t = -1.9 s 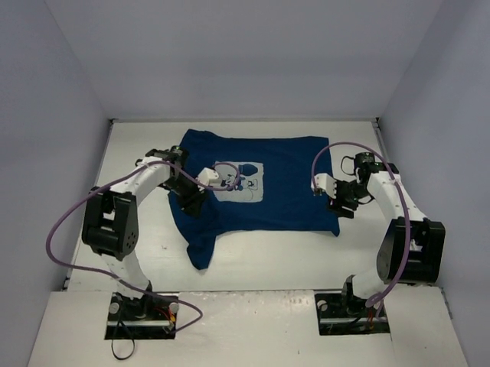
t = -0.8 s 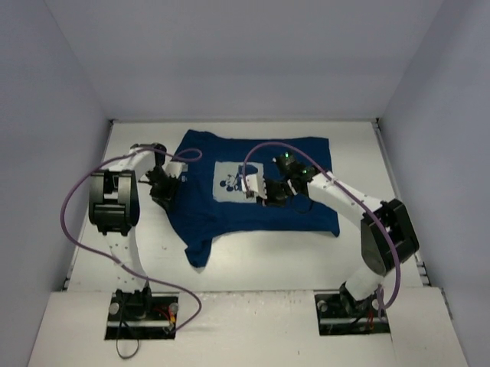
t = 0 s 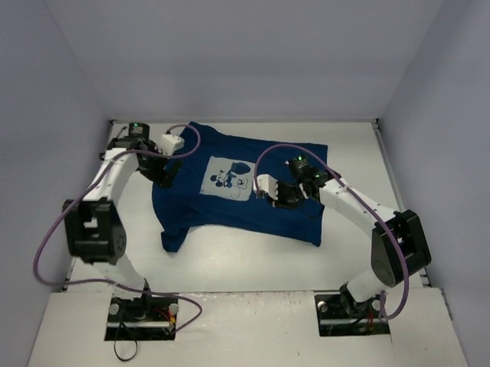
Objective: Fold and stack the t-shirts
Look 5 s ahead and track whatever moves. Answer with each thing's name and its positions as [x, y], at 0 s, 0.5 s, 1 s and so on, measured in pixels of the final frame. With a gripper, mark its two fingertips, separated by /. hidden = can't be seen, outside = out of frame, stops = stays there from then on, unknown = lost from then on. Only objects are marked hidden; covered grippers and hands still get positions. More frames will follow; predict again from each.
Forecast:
blue Mickey Mouse t-shirt: [237, 186] [237, 186] [237, 185] [239, 184] [249, 176] stops
robot's left gripper: [153, 173]/[170, 185] [159, 203]/[171, 220] [161, 200]/[173, 218] [163, 188]/[178, 204] [158, 185]/[174, 200] [159, 187]/[177, 198] [142, 180]/[161, 179] [132, 186]/[151, 182] [130, 190]/[149, 186] stops
robot's right gripper: [275, 206]/[275, 202] [322, 213]/[323, 212] [320, 149]/[321, 148] [308, 155]/[309, 155] [316, 143]/[319, 142] [275, 150]/[277, 143] [216, 234]/[212, 229] [195, 237]/[192, 231] [198, 235]/[194, 228] [200, 228]/[198, 223] [189, 226]/[185, 218]

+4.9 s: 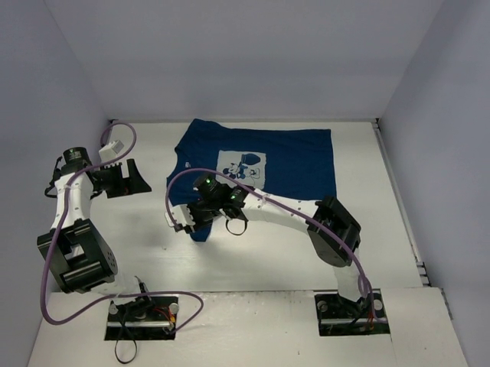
robot's left gripper: [132, 192]/[150, 189] [132, 192]/[150, 189] [132, 193]/[150, 189] [132, 193]/[150, 190] [145, 196]/[162, 198] [177, 212]/[189, 212] [173, 212]/[181, 210] [149, 196]/[157, 194] [204, 210]/[212, 211] [178, 217]/[187, 215] [179, 201]/[192, 207]
robot's right gripper: [187, 226]/[184, 218] [204, 230]/[196, 214] [207, 228]/[199, 215] [202, 221]/[201, 220] [214, 217]/[213, 216] [236, 233]/[233, 228] [237, 231]/[228, 214] [268, 210]/[270, 194] [282, 201]/[287, 187] [299, 199]/[305, 184] [313, 216]/[315, 201]

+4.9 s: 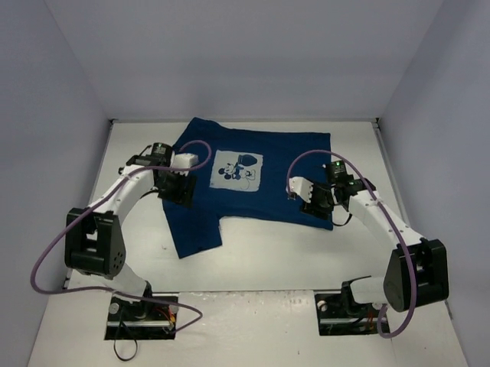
blue Mickey Mouse t-shirt: [241, 181] [241, 181] [241, 181] [242, 182] [245, 184] [246, 167] [241, 109] [233, 65] [233, 71] [230, 61] [222, 69]
robot's left gripper: [177, 203]/[190, 207] [183, 239]/[179, 259] [187, 243]/[181, 261] [188, 241]/[187, 243] [184, 194]/[185, 196] [161, 113]/[163, 115] [166, 38]/[168, 39] outside outside outside outside
robot's right gripper: [312, 214]/[314, 199] [319, 230]/[321, 213] [319, 229]/[322, 214] [323, 222]/[324, 220] [332, 183]/[333, 181] [332, 113]/[334, 111] [316, 53]/[317, 52] outside [338, 9]/[341, 9] outside outside

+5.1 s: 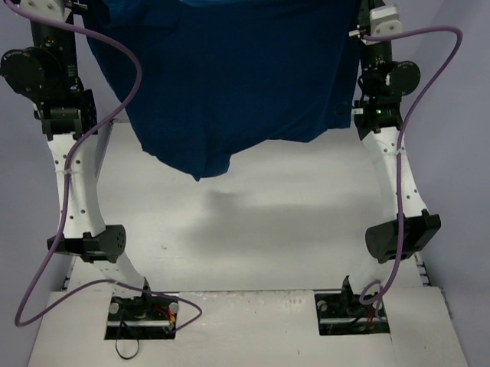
blue Mickey Mouse t-shirt: [220, 74] [221, 93] [222, 101] [223, 109] [223, 147] [225, 166] [224, 179] [223, 183] [223, 183] [226, 186] [226, 197]
robot's left gripper: outside outside outside [133, 56]/[136, 57] [163, 159]/[164, 161] [169, 220]/[169, 222] [166, 254]/[166, 256] [168, 220]/[163, 244] [168, 208]/[170, 218] [162, 215]/[164, 220] [160, 235]/[160, 240]
robot's right gripper: outside [319, 12]/[321, 11] [309, 9]/[311, 8] [305, 89]/[306, 87] [305, 162]/[305, 160] [321, 205]/[320, 202] [323, 205]/[320, 198] [313, 196]/[312, 191] [307, 203]/[307, 202] [315, 210]/[315, 208] [328, 223]/[327, 222]

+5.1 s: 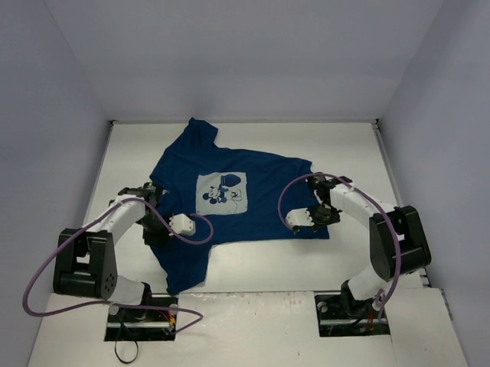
blue Mickey Mouse t-shirt: [225, 200] [225, 200] [225, 200] [225, 200] [225, 200] [225, 200] [225, 200] [234, 196] stops
robot's left gripper: [158, 240]/[158, 245] [171, 192]/[174, 220] [194, 172]/[209, 191] [199, 184]/[214, 202] [195, 182]/[211, 201] [193, 181]/[208, 201] [193, 181]/[208, 201] [191, 181]/[206, 202] [183, 180]/[198, 201] [181, 182]/[196, 202] [180, 185]/[196, 203]
robot's right gripper: [329, 223]/[328, 222] [309, 168]/[310, 164] [311, 170]/[314, 169] [315, 159]/[320, 159] [305, 160]/[310, 160] [304, 161]/[307, 162] [308, 164]/[309, 165] [312, 144]/[313, 144] [265, 202]/[266, 201] [278, 185]/[280, 181] [285, 191]/[288, 188]

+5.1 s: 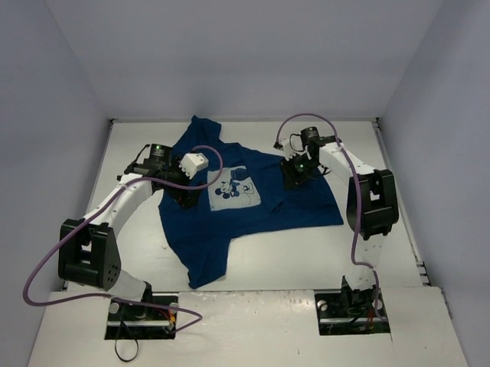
blue Mickey Mouse t-shirt: [237, 198] [237, 198] [237, 198] [237, 198] [237, 197] [238, 196] [240, 193] [241, 192] stops
robot's left gripper: [180, 184]/[196, 203] [180, 184]/[196, 202] [180, 184]/[196, 202] [179, 183]/[196, 202] [179, 183]/[195, 202] [178, 184]/[195, 203] [177, 191]/[193, 209] [174, 188]/[191, 206] [161, 183]/[183, 196] [168, 189]/[187, 204] [170, 213]/[177, 224]
robot's right gripper: [285, 190]/[289, 187] [283, 192]/[288, 189] [284, 196]/[288, 193] [285, 195]/[286, 194] [276, 177]/[277, 176] [300, 142]/[302, 141] [311, 133]/[312, 132] [316, 122]/[318, 121] [315, 139]/[329, 125] [321, 146]/[328, 138] [320, 199]/[320, 198]

